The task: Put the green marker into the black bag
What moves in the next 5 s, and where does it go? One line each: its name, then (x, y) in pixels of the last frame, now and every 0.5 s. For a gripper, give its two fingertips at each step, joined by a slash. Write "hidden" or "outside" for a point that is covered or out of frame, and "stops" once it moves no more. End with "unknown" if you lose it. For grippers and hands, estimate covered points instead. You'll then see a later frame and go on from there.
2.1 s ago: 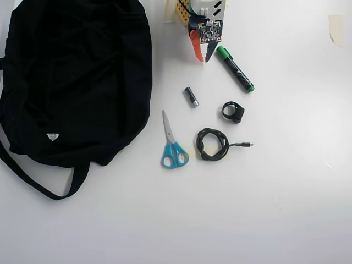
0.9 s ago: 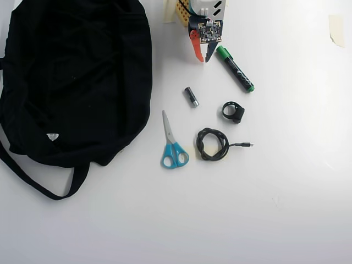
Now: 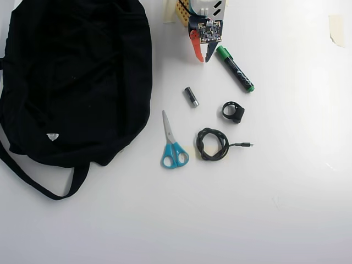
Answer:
gripper: (209, 60)/(209, 60) (209, 60)/(209, 60) (209, 61)/(209, 61) (215, 78)/(215, 78) (238, 86)/(238, 86) (242, 107)/(241, 107) (228, 125)/(228, 125) (226, 125)/(226, 125) (219, 97)/(219, 97) (217, 74)/(217, 75) (221, 71)/(221, 71)

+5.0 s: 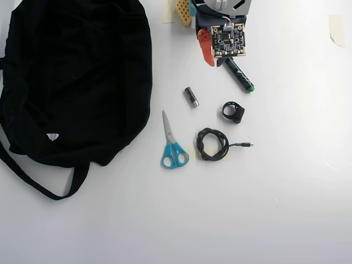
gripper: (221, 71)/(221, 71) (234, 68)/(234, 68) (253, 57)/(253, 57) (261, 48)/(261, 48) (257, 54)/(257, 54) (251, 65)/(250, 66) (251, 67)/(245, 77) (250, 66)/(244, 77) (249, 67)/(243, 77) (245, 65)/(239, 74) (244, 64)/(239, 74)

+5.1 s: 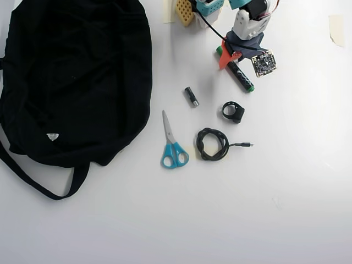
green marker: (235, 69) (236, 68) (239, 68) (246, 71) (248, 66) (245, 56) (202, 57) (145, 53) (89, 50) (72, 56) (79, 63)
gripper: (244, 64)/(238, 74) (249, 71)/(243, 81) (249, 71)/(248, 74) (253, 74)/(251, 77) (263, 74)/(261, 77) (251, 63)/(248, 67) (211, 71)/(208, 73) (167, 84)/(163, 84) (102, 78)/(98, 76) (122, 71)/(101, 64) (215, 65)/(215, 65)

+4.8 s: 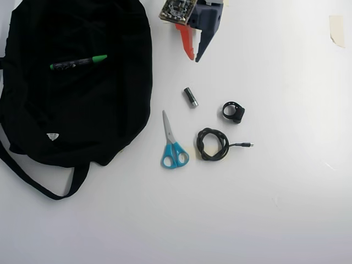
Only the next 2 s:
gripper: (203, 68)/(203, 68) (212, 66)/(211, 66) (210, 62)/(210, 62) stops

